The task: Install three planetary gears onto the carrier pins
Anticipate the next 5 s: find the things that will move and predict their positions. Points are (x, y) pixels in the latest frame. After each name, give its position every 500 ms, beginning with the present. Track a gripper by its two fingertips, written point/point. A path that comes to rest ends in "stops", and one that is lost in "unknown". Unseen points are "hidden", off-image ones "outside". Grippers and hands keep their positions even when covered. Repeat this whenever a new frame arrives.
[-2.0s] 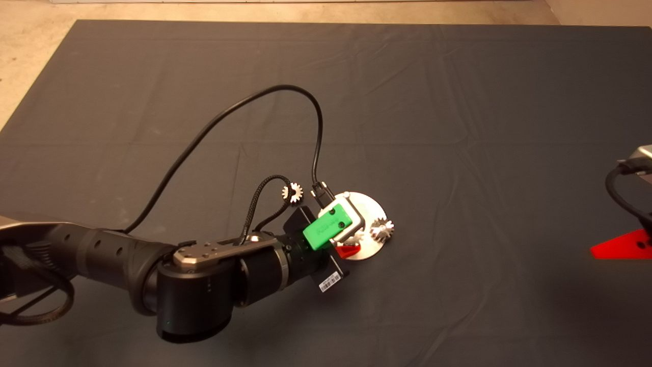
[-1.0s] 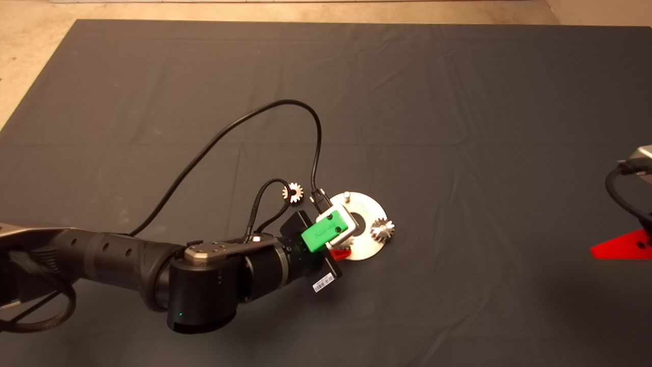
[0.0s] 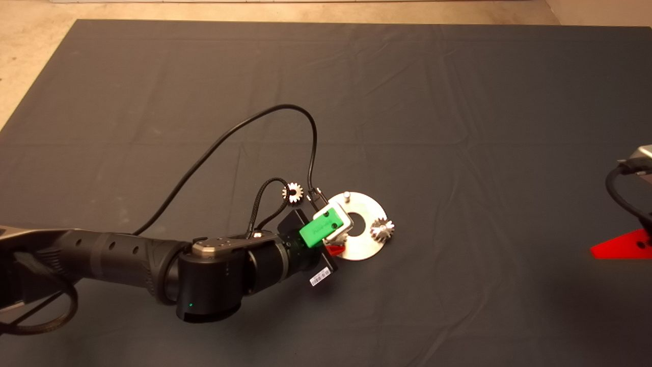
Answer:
robot's left gripper: (331, 231)/(338, 241) (331, 238)/(339, 248) (333, 237)/(340, 247) (334, 234)/(341, 245) (329, 233)/(336, 244) (321, 232)/(328, 242) (321, 233)/(328, 244) (322, 233)/(330, 245) (322, 232)/(332, 247) (325, 231)/(338, 251) (318, 230)/(333, 255)

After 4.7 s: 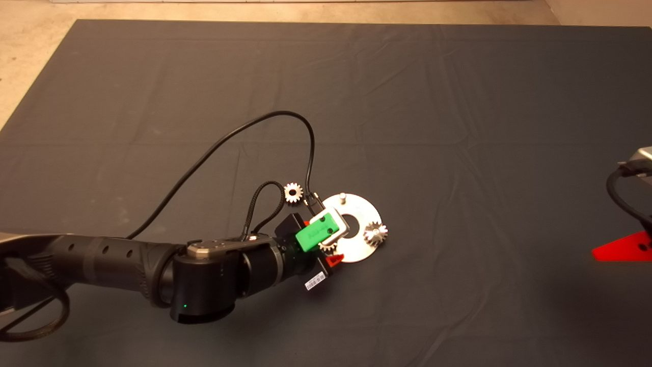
robot's left gripper: (324, 230)/(338, 253) (304, 217)/(320, 242) (285, 204)/(301, 225) (280, 197)/(296, 217) (277, 186)/(293, 206) (280, 184)/(296, 203) (285, 182)/(301, 200) (286, 181)/(301, 198) (284, 184)/(298, 198) stops

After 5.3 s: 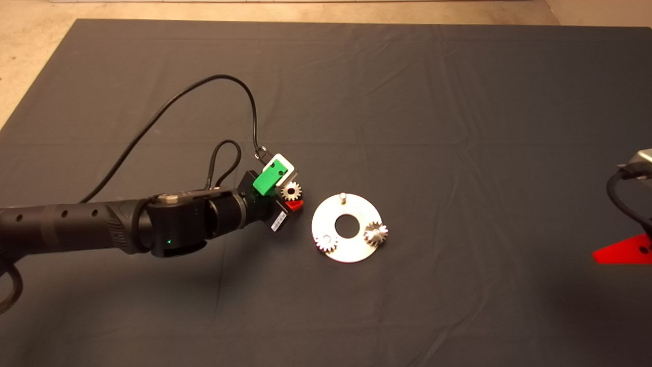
small silver gear: (291, 192) (291, 192) (291, 192) (292, 192) (292, 192) (292, 193) (293, 191) (293, 189) (309, 189) (325, 189) (341, 190)
robot's left gripper: (283, 186)/(297, 201) (284, 187)/(298, 201) (285, 188)/(297, 200) (286, 192)/(296, 202) (286, 192)/(296, 202) (286, 193)/(295, 201) (285, 195)/(292, 202) (286, 188)/(294, 196) (316, 195)/(324, 204) (328, 193)/(335, 201) (335, 189)/(342, 197)

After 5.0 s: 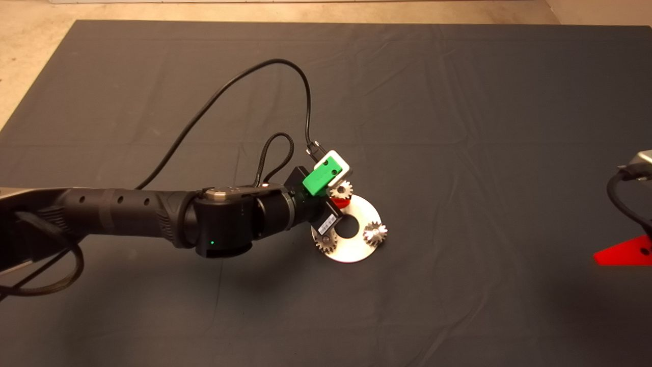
robot's left gripper: (335, 189)/(342, 197) (336, 197)/(343, 204) (338, 200)/(344, 207) (336, 199)/(343, 207) (336, 198)/(342, 205) (337, 191)/(344, 198) (337, 191)/(344, 198) (338, 191)/(346, 199) (337, 189)/(348, 201) (338, 189)/(353, 206) (278, 188)/(299, 209)

